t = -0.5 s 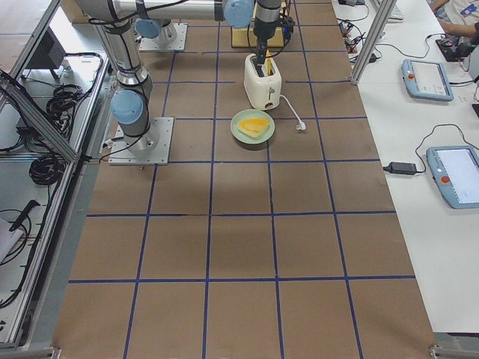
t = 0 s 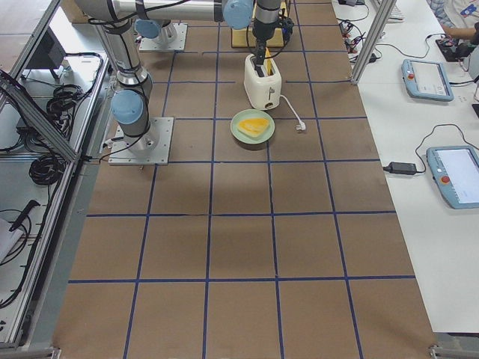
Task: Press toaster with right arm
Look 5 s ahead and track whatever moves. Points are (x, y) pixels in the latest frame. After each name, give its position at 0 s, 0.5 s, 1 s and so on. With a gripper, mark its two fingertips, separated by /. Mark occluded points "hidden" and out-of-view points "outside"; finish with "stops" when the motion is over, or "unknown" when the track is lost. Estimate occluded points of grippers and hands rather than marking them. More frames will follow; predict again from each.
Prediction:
black robot gripper: (259, 65)/(260, 65) (259, 64)/(261, 64) (261, 62)/(262, 62) (270, 56)/(272, 56) (275, 64)/(277, 64) (275, 75)/(276, 75) (274, 86)/(275, 86) (273, 94)/(275, 94) (273, 95)/(274, 95) stops

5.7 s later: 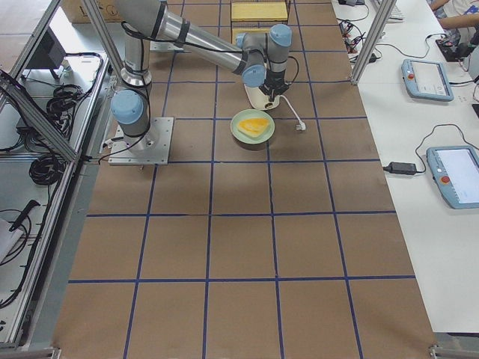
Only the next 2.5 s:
black robot gripper: (271, 102)/(272, 102) (269, 82)/(270, 82) (266, 65)/(268, 65) (263, 63)/(264, 63) (259, 61)/(261, 61) (257, 60)/(259, 60)

